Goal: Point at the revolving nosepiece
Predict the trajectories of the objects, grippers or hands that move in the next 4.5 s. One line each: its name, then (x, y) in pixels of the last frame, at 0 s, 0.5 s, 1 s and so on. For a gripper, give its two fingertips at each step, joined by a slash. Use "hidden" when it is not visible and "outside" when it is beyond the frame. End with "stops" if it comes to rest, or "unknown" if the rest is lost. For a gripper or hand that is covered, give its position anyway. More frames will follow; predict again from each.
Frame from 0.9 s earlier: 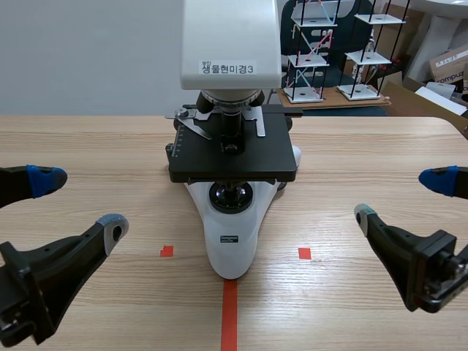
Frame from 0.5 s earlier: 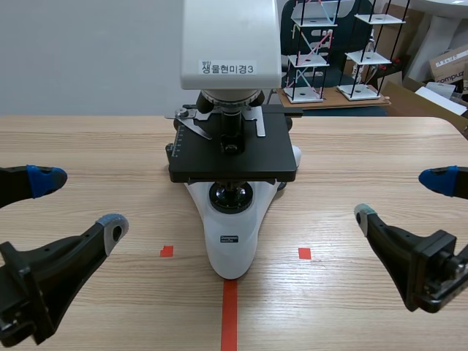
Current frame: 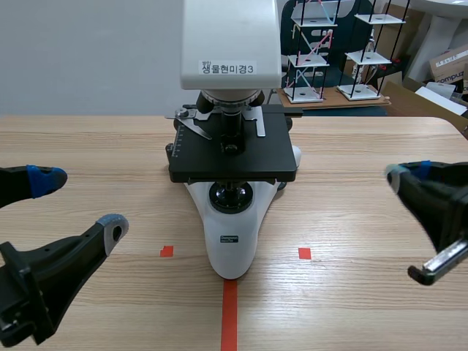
robot's right gripper: (403, 176)/(410, 173) (382, 100)/(383, 100) (321, 102)/(321, 102) (295, 101)/(295, 100) stops

